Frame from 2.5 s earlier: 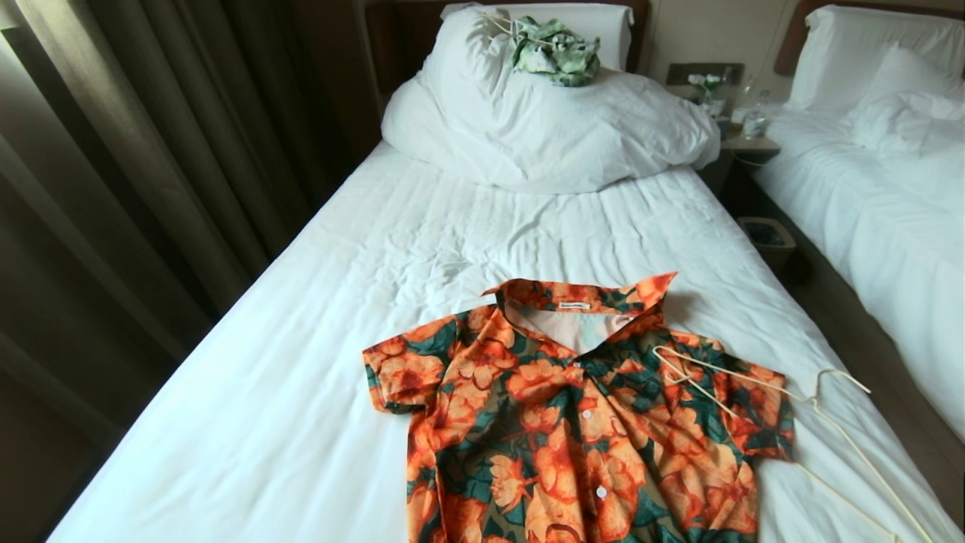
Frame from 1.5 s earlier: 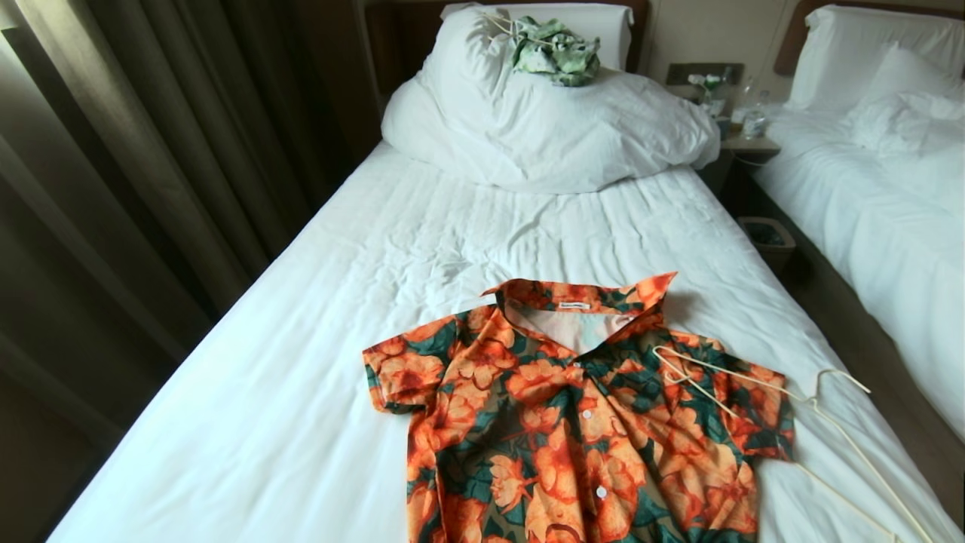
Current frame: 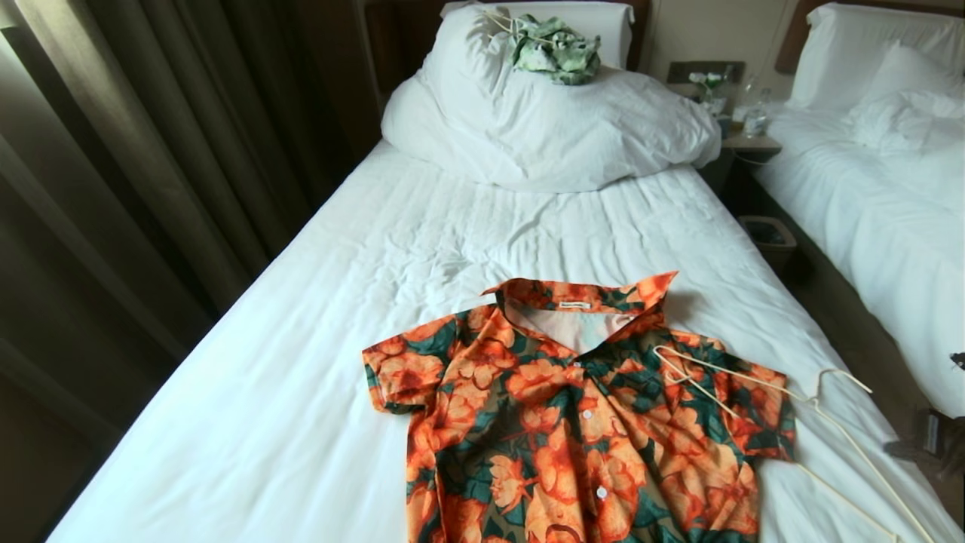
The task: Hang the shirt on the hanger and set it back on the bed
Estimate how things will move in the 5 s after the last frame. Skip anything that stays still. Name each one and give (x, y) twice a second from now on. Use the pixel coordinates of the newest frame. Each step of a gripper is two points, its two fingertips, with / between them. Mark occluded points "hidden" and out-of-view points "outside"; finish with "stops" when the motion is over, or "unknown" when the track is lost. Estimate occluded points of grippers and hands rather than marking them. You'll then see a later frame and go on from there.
robot's right gripper: (881, 443)/(882, 443) (898, 463)/(906, 468) (871, 437)/(901, 464) (854, 438)/(881, 468) (857, 440)/(869, 464) (831, 442)/(841, 463) (815, 443)/(831, 460) (796, 445)/(811, 458) (787, 447)/(802, 457) (797, 451)/(804, 457) (827, 441)/(828, 442)

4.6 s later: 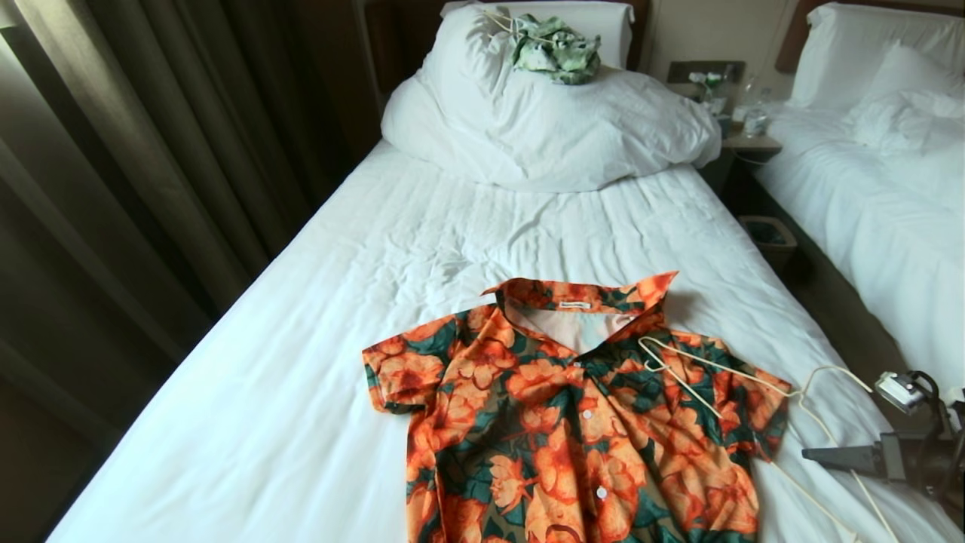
cream wire hanger: (786, 436) (812, 417) (827, 387) (815, 364) (802, 355) (773, 348) (758, 341) (761, 342) (775, 316) (779, 302) (798, 286)
robot's left gripper: outside outside outside outside outside outside outside outside outside (40, 538)/(42, 538) (242, 425)/(243, 426)
robot's right gripper: (800, 451)/(806, 456) (835, 435)/(835, 436) (869, 397)/(869, 397) (858, 369)/(859, 368) (855, 358)/(856, 356) (824, 351)/(823, 349) (804, 319)/(802, 317) (807, 340)/(805, 338) (820, 311)/(819, 309) (823, 296)/(822, 295) (843, 280)/(841, 278)

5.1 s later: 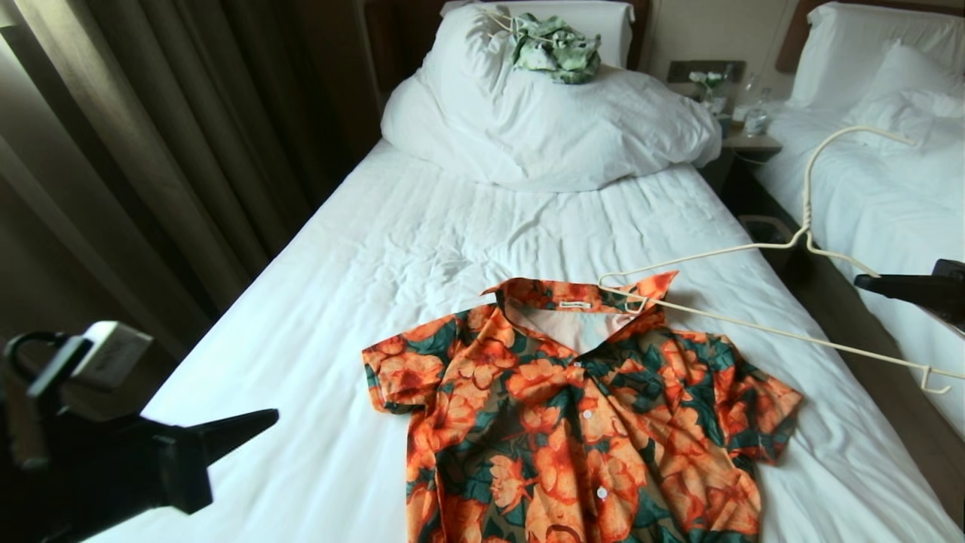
cream wire hanger: (801, 284) (810, 275) (807, 275) (802, 277) (798, 280) (795, 281) (792, 282) (783, 286) (756, 307) (738, 318) (725, 325)
robot's left gripper: (271, 416)/(273, 416) (415, 346)/(416, 346) (456, 330)/(462, 331) (466, 312)/(501, 313) (473, 300)/(518, 301) (479, 303)/(521, 305) (499, 306)/(500, 306) (498, 301)/(499, 301) (497, 296)/(498, 296) (521, 299)/(522, 299) (563, 305)/(564, 305)
robot's right gripper: (847, 276)/(845, 275) (854, 265)/(853, 265) (850, 266)/(849, 266) (845, 270)/(844, 269) (841, 272)/(840, 272) (840, 273)/(838, 273) (836, 275)/(835, 274) (826, 279)/(825, 279) (792, 297)/(791, 296) (776, 306)/(775, 306) (765, 313)/(764, 313)

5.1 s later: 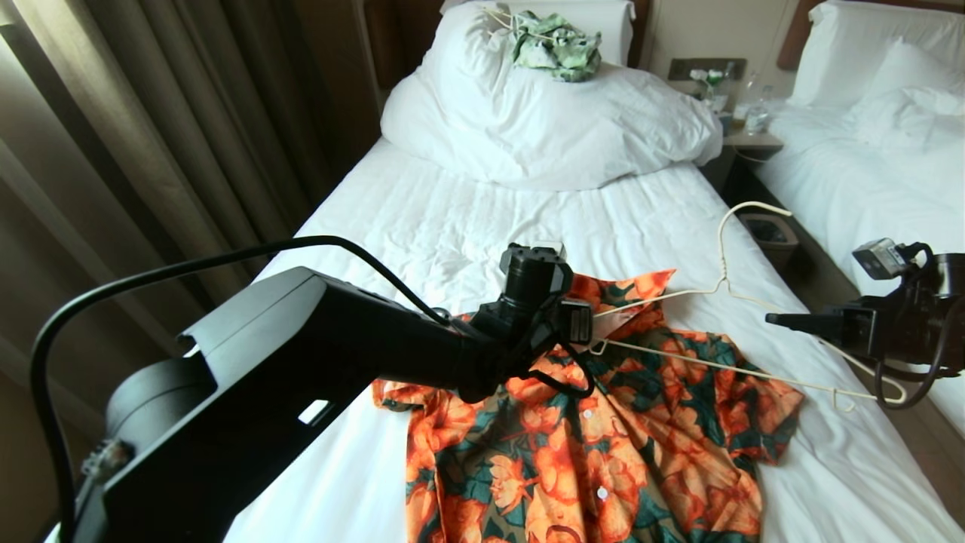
orange floral shirt: (585, 422) (588, 422) (592, 422) (597, 422) (594, 421) (593, 421) (595, 421) (598, 421) (601, 423) (606, 426) (609, 430)
cream wire hanger: (724, 326) (720, 327) (718, 323) (728, 316) (730, 313) (732, 310) (733, 308) (728, 311) (718, 318) (703, 328) (676, 342)
robot's left gripper: (567, 305)/(568, 305) (590, 303)/(591, 303) (608, 291)/(609, 291) (642, 296)/(644, 297) (566, 275)/(567, 276) (552, 284)/(553, 284) (578, 291)/(579, 291) (617, 275)/(618, 275) (646, 275)/(648, 276) (694, 287)/(696, 287) (715, 307)/(717, 308)
robot's right gripper: (764, 314)/(763, 314) (757, 317)/(756, 316) (757, 314)/(756, 313) (765, 306)/(764, 305) (773, 302)/(771, 301) (773, 301)/(772, 300) (776, 298)/(774, 298) (769, 302)/(768, 302) (757, 310)/(756, 309) (752, 316)/(750, 315) (733, 334)/(732, 333)

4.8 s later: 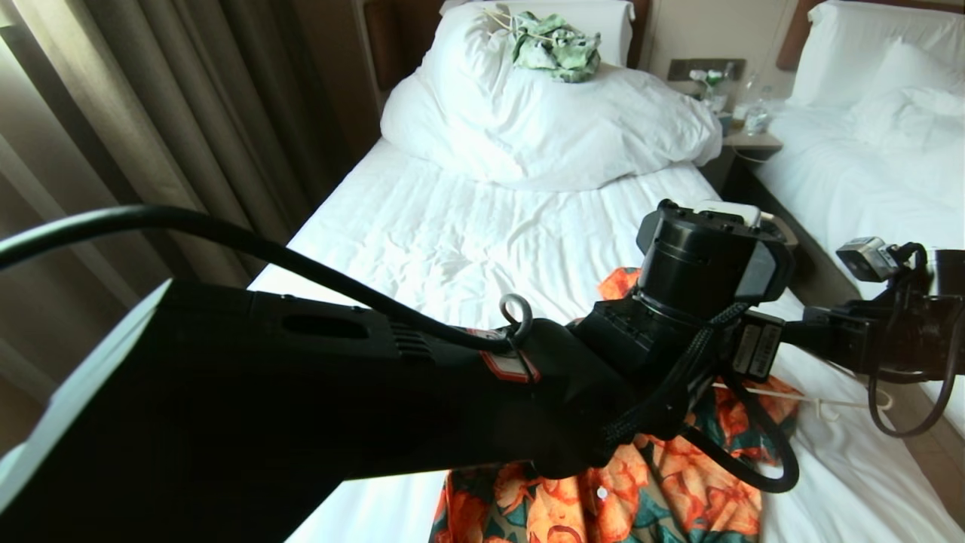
cream wire hanger: (688, 338) (660, 347) (658, 351) (656, 356) (645, 371) stops
robot's left gripper: (720, 303)/(722, 304) (709, 308)/(710, 308) (706, 335)/(707, 336) (699, 347)/(758, 376) (675, 364)/(758, 414) (691, 395)/(788, 463) (667, 441)/(760, 516) (626, 444)/(665, 473) (573, 373)/(574, 374) (577, 340)/(605, 357) (585, 315)/(637, 346)
robot's right gripper: (742, 326)/(741, 325) (715, 349)/(714, 349) (712, 353)/(710, 352) (710, 355)/(708, 354) (696, 372)/(694, 370) (700, 368)/(699, 366) stops

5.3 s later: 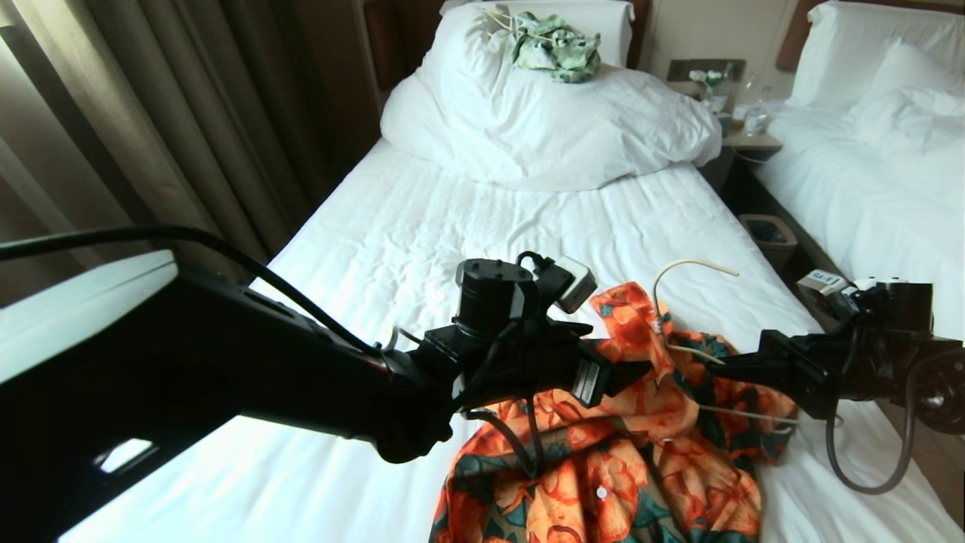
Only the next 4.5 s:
cream wire hanger: (651, 368) (649, 373) (647, 379) (651, 393) (655, 407) (659, 420) (660, 424) (656, 415) stops
robot's left gripper: (589, 327)/(644, 364) (617, 336)/(680, 381) (632, 354)/(700, 406) (650, 372)/(682, 397) (666, 394)/(668, 397) (667, 403)/(670, 405) (667, 420)/(669, 422) (654, 407)/(687, 436) (656, 414)/(714, 470) (657, 415)/(725, 482)
robot's right gripper: (704, 365)/(702, 363) (703, 366)/(702, 364) (700, 369)/(699, 367) (700, 368)/(699, 367) (701, 367)/(700, 367) (700, 367)/(700, 367) (698, 369)/(698, 369) (697, 371)/(696, 371) (693, 374)/(692, 374) (687, 381)/(686, 380)

